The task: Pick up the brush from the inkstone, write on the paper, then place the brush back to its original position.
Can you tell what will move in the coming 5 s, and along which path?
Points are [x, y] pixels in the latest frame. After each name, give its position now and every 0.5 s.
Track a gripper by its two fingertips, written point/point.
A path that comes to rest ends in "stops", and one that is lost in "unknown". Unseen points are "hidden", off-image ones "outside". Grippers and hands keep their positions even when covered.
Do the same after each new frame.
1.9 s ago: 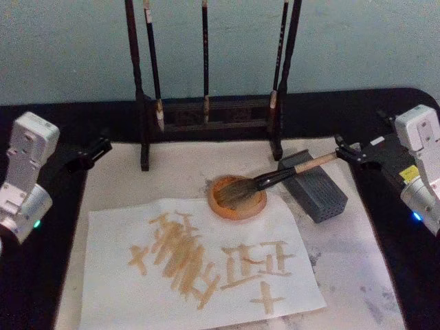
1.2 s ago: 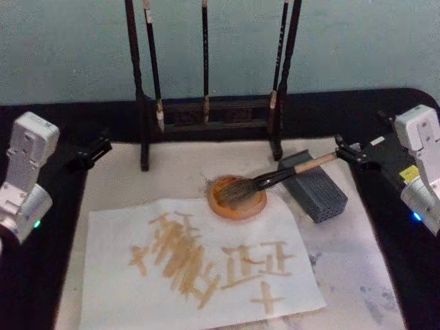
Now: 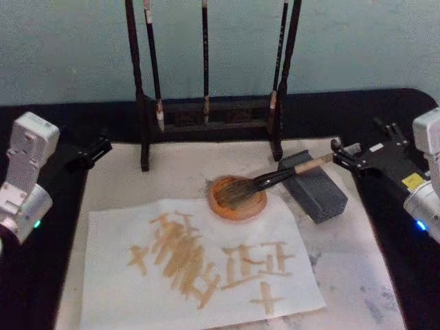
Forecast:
robot's right gripper: [335, 145]/[375, 125] [345, 143]/[381, 133] [365, 130]/[385, 138] [363, 129]/[379, 143] [361, 132]/[374, 149] [358, 137]/[368, 157] [348, 138]/[357, 159] [345, 137]/[355, 158] [342, 135]/[351, 156] [335, 138]/[346, 160] [330, 141]/[342, 162]

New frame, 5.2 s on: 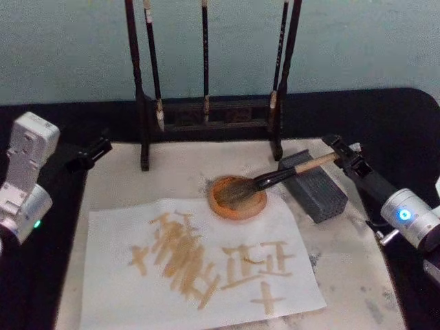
large calligraphy brush with wooden handle: [282, 175] [282, 175] [282, 175] [282, 176] [285, 179] [285, 179] [289, 177] [286, 169] [264, 167] [234, 186] [207, 210]
robot's right gripper: [328, 141]/[340, 163] [325, 143]/[337, 164] [325, 143]/[337, 164] [327, 147]/[334, 160] [330, 152]/[333, 157] [330, 152]/[333, 157] [336, 144]/[338, 148] [333, 126]/[335, 130] [304, 114]/[307, 116] [260, 128]/[264, 128] [221, 153]/[226, 151]

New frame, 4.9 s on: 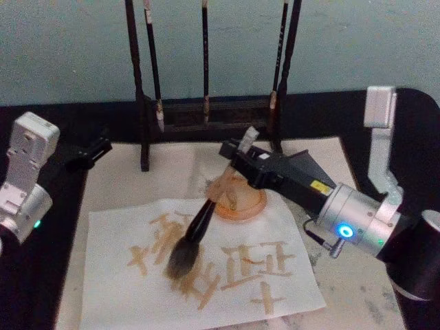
large calligraphy brush with wooden handle: [208, 208] [202, 219] [222, 210] [246, 204] [261, 189] [225, 193] [222, 209] [253, 207] [282, 200] [279, 186] [246, 197]
robot's right gripper: [225, 150]/[230, 148] [218, 161]/[223, 159] [243, 153]/[248, 152] [275, 152]/[279, 151] [290, 135]/[294, 134] [249, 137]/[253, 136] [244, 153]/[248, 152] [280, 158]/[284, 157] [316, 149]/[319, 149] [317, 133]/[320, 133] [274, 139]/[277, 138]

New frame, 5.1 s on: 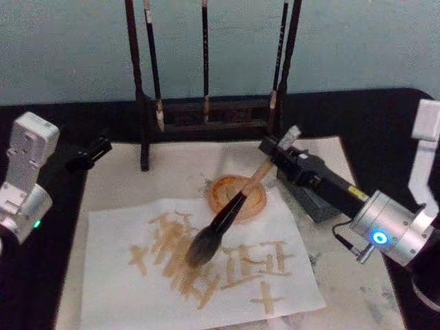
large calligraphy brush with wooden handle: [238, 200] [243, 211] [267, 206] [283, 186] [288, 162] [289, 155] [288, 158] [288, 160] [288, 161] stops
robot's right gripper: [267, 145]/[271, 144] [269, 158]/[272, 157] [298, 155]/[302, 155] [318, 135]/[321, 135] [332, 111]/[335, 112] [339, 111]/[342, 113] [334, 119]/[337, 122] [330, 124]/[333, 126] [331, 126]/[334, 129] [334, 130]/[337, 133] [333, 133]/[336, 137]

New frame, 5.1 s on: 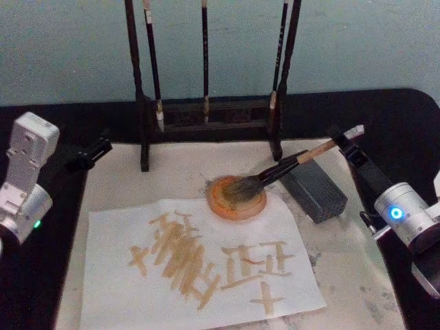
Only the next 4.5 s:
large calligraphy brush with wooden handle: [291, 163] [291, 166] [291, 170] [289, 174] stops
robot's right gripper: [333, 133]/[336, 136] [330, 129]/[339, 138] [328, 131]/[347, 148] [334, 138]/[357, 154] [347, 137]/[373, 152] [358, 129]/[392, 136] [334, 135]/[377, 123] [285, 177]/[324, 146] [276, 188]/[313, 155] [277, 186]/[314, 153]

